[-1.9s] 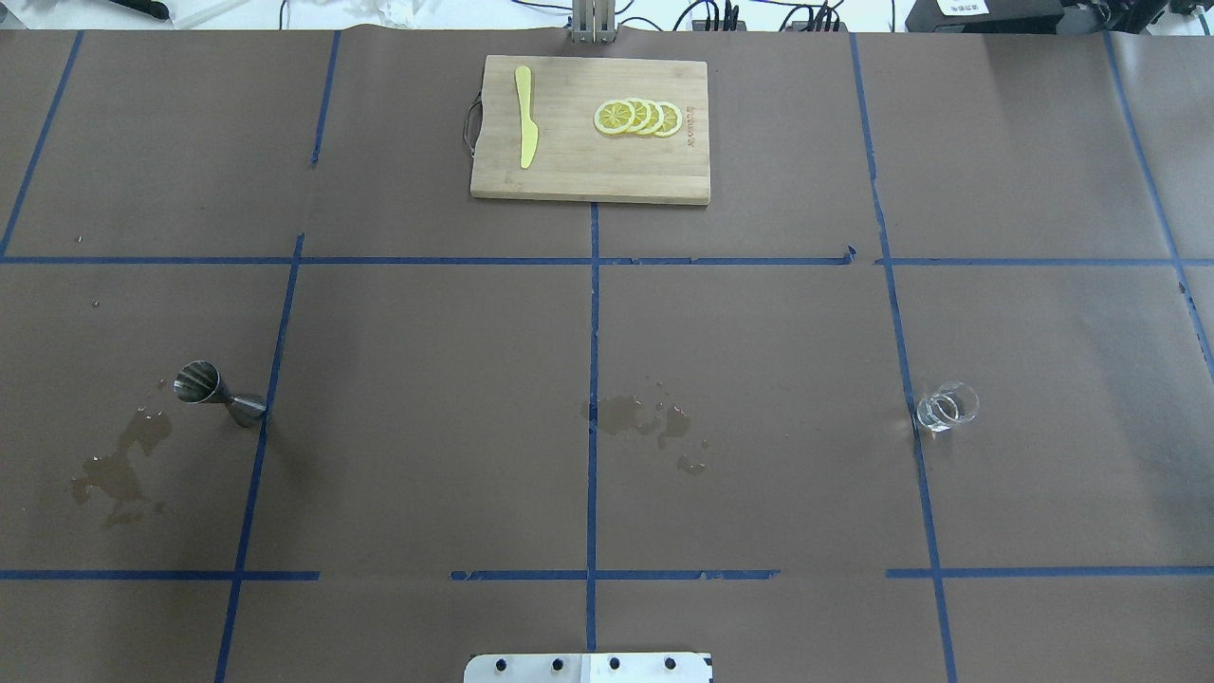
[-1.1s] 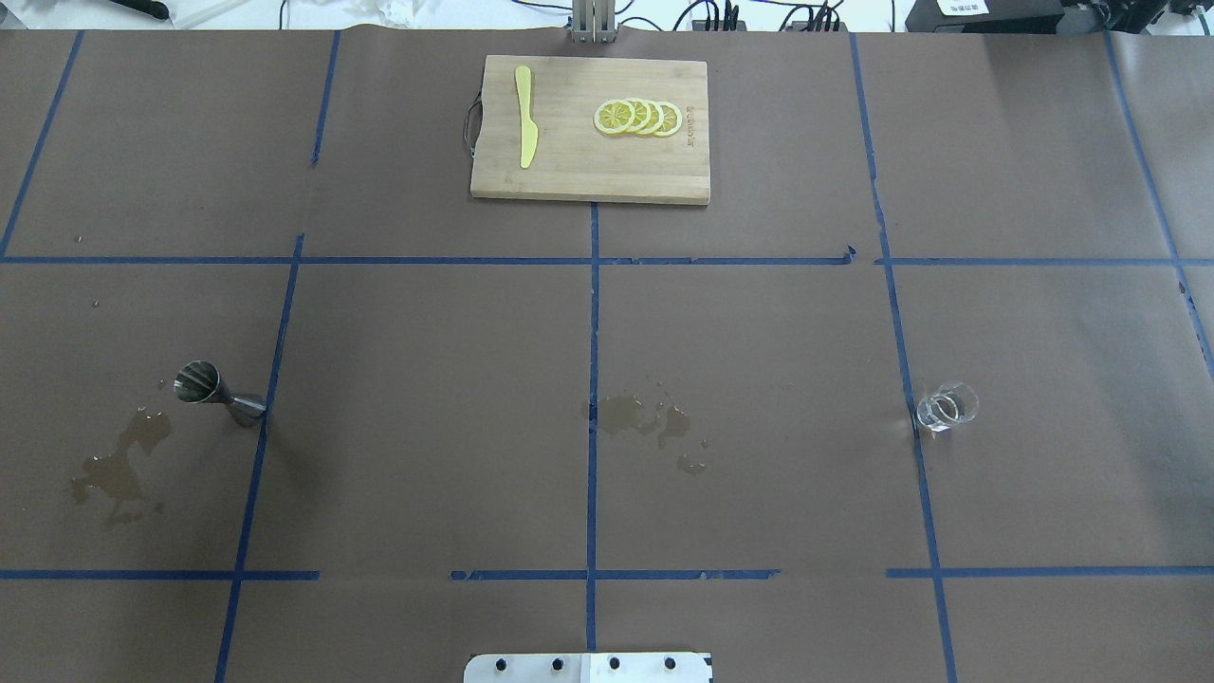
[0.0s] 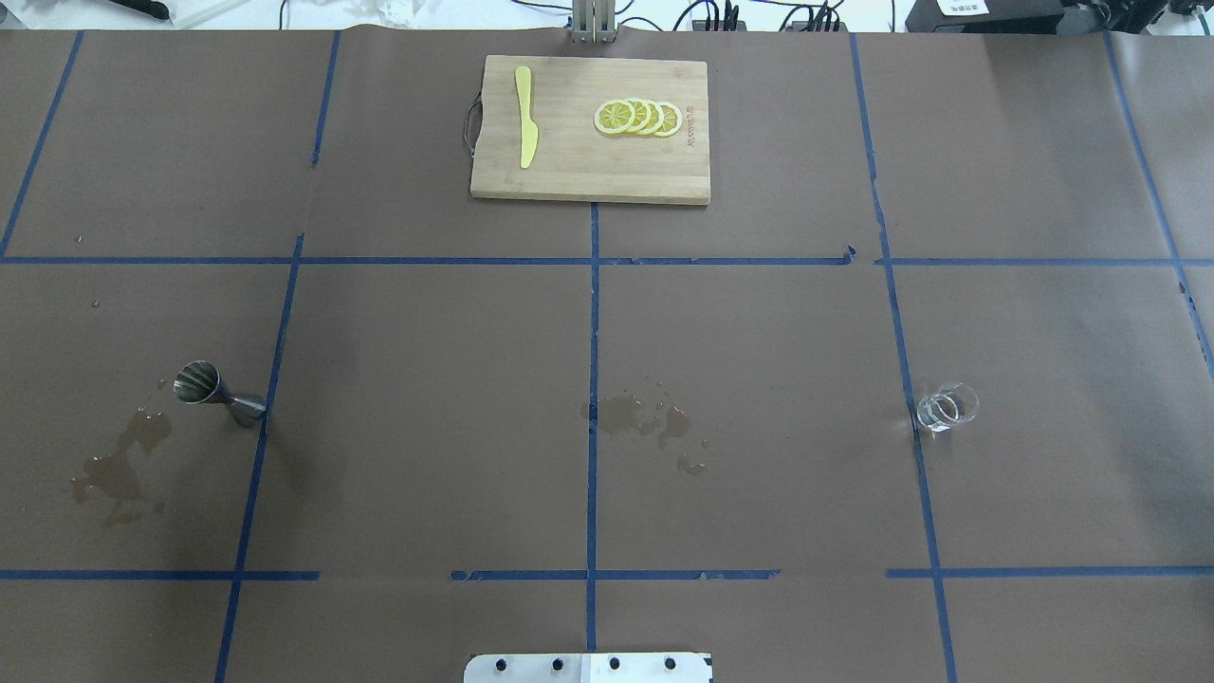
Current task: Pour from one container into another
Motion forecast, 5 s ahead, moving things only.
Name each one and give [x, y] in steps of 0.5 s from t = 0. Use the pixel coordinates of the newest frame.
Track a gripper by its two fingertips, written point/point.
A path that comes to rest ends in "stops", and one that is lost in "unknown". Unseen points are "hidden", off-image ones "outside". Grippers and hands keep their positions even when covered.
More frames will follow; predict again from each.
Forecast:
robot's left gripper: outside outside [31, 282]/[79, 318] [58, 307]/[110, 341] [94, 311]/[149, 337] [111, 361]/[180, 382] [122, 392]/[194, 410] [155, 398]/[226, 415] [193, 403]/[262, 418] [202, 399]/[270, 414] [186, 378]/[256, 390]

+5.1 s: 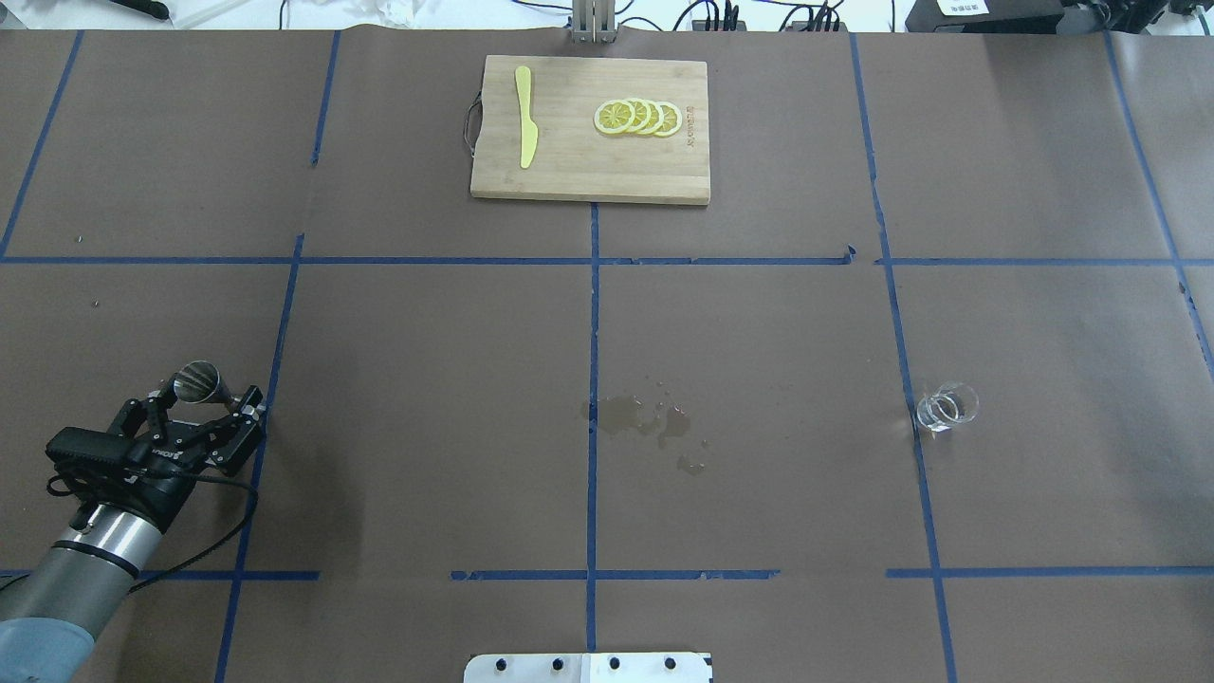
steel jigger: [220, 395] [220, 395] [218, 391] [215, 386] [230, 377] [257, 370] [365, 356] [410, 340] [436, 317] [444, 306] [444, 305]
robot's left gripper: [188, 378]/[258, 390] [199, 380]/[264, 391] [223, 376]/[253, 382] [229, 374]/[245, 377] [251, 370]/[266, 373] [278, 356]/[294, 363] [382, 342]/[398, 350] [426, 325]/[442, 334] [456, 302]/[472, 310] [459, 290]/[475, 299] [459, 289]/[475, 297]
robot's right gripper: outside outside outside outside outside outside [1178, 222]/outside [1050, 263]/[1108, 262] [932, 361]/[1000, 354] [890, 410]/[965, 407] [912, 422]/[989, 416]

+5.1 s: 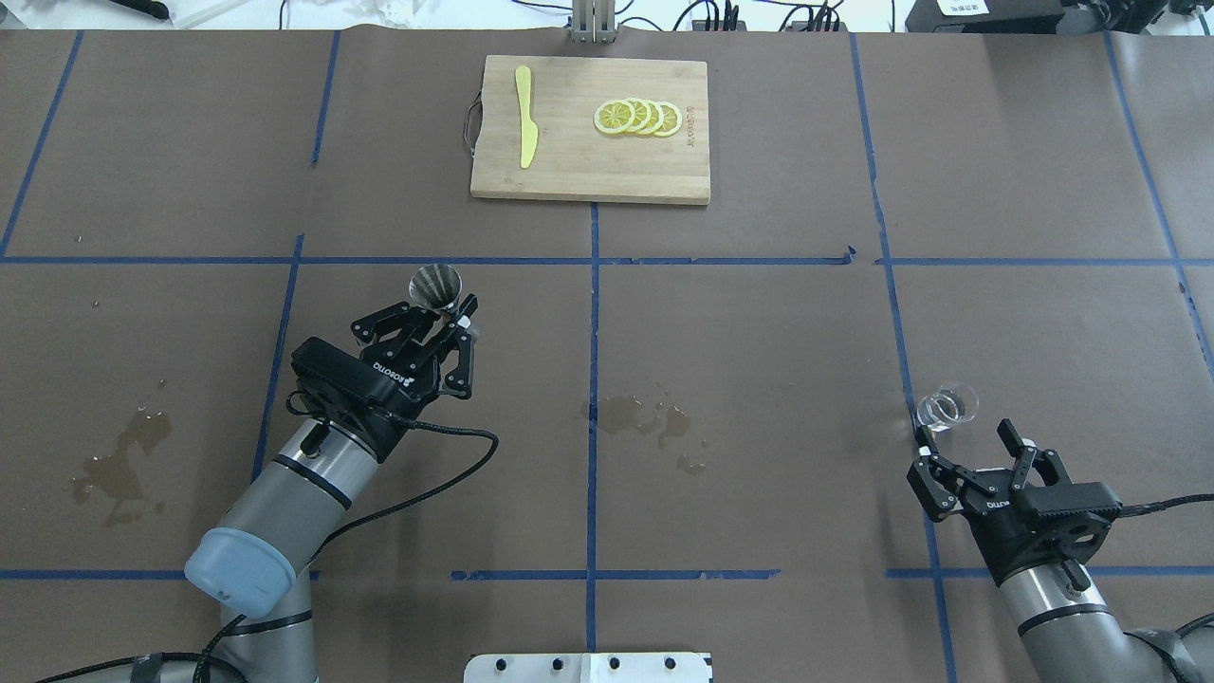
small clear glass cup: [947, 408] [947, 408] [947, 408] [947, 408] [947, 408] [947, 408] [947, 408] [947, 408] [938, 399] [911, 370] [882, 340]
robot's right gripper: [918, 423]/[994, 417] [922, 427]/[996, 423] [913, 428]/[986, 425] [915, 419]/[987, 417] [905, 408]/[977, 407] [906, 408]/[976, 406] [902, 401]/[973, 399] [901, 395]/[967, 394] [912, 388]/[953, 388] [899, 370]/[939, 368] [848, 327]/[890, 320]

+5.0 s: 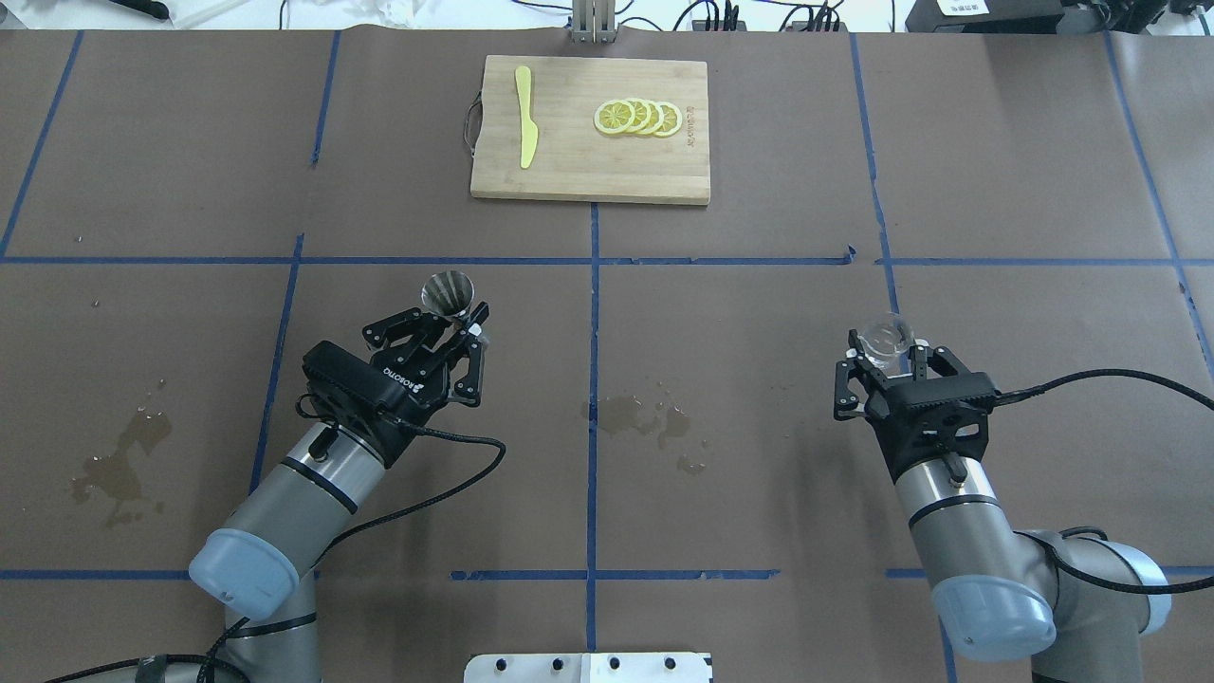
steel jigger: [453, 311] [484, 304] [528, 304] [554, 305] [571, 305] [586, 305] [601, 305] stops
small clear glass cup: [884, 341] [801, 302] [730, 275] [677, 258] [658, 253] [645, 250] [632, 247] stops
robot's left gripper: [471, 296]/[487, 305] [504, 289]/[518, 299] [542, 292]/[556, 303] [568, 294]/[582, 305] [597, 295]/[611, 306] [608, 295]/[621, 306] stops
robot's right gripper: [850, 328]/[892, 321] [768, 287]/[813, 278] [696, 261]/[744, 248] [644, 247]/[693, 229] [618, 240]/[667, 220] [613, 238]/[660, 216] [613, 243]/[658, 220] [615, 247]/[659, 222] [625, 252]/[665, 222] stops

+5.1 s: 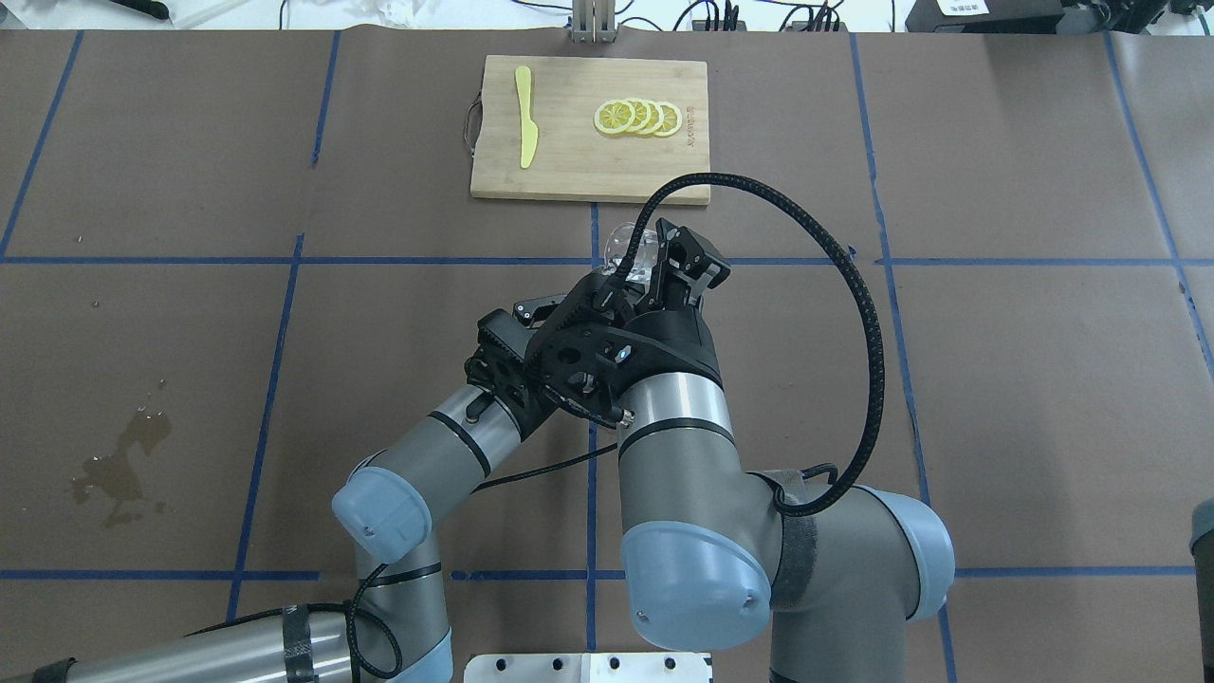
steel jigger: [609, 305] [610, 305] [611, 305] [611, 305] [611, 306] [611, 307] [611, 307] hidden [600, 309] [545, 298] [485, 287]
small clear glass cup: [634, 252] [634, 251] [634, 250] [634, 248] [634, 246] [634, 245] [634, 245] [643, 242] [668, 236] [753, 259] [837, 281]
robot's left gripper: [615, 294]/[629, 305] [615, 294]/[629, 305] [615, 294]/[629, 305] [616, 294]/[629, 306] [617, 295]/[631, 307] [618, 295]/[632, 307] [618, 297]/[632, 308] [618, 297]/[632, 309] [617, 294]/[631, 306] [578, 287]/[593, 299] [496, 273]/[511, 284]
robot's right gripper: [629, 254]/[660, 219] [632, 254]/[659, 216] [634, 251]/[660, 212] [637, 248]/[660, 209] [639, 248]/[661, 208] [639, 247]/[661, 207] [637, 245]/[662, 205] [633, 242]/[669, 210] [643, 229]/[693, 214] [709, 235]/[759, 231] [794, 268]/[839, 266]

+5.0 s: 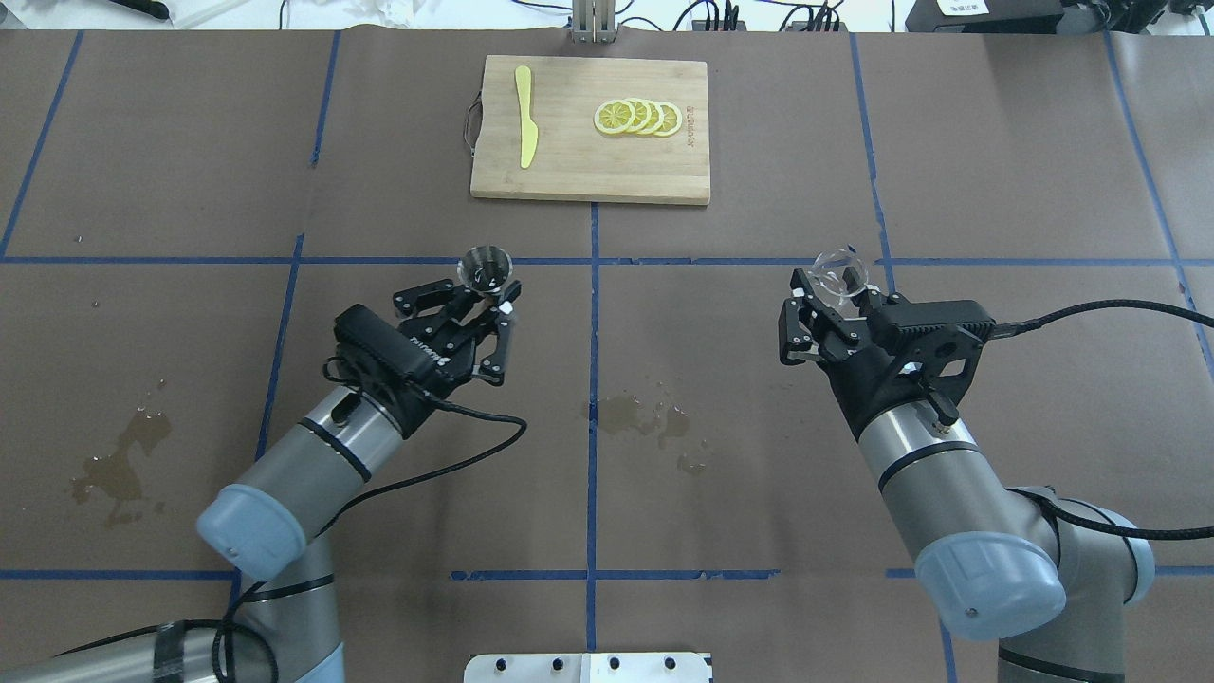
steel jigger: [491, 286] [255, 310] [108, 345] [57, 366] [43, 381] [43, 398] [55, 418] [67, 430] [78, 438] stops
robot's left gripper: [500, 273]/[515, 283] [274, 295]/[290, 303] [107, 333]/[123, 340] [86, 352]/[100, 355] [51, 364]/[68, 368] [67, 387]/[84, 392] [80, 405]/[97, 409] [88, 415]/[104, 419] [97, 422]/[113, 426] stops

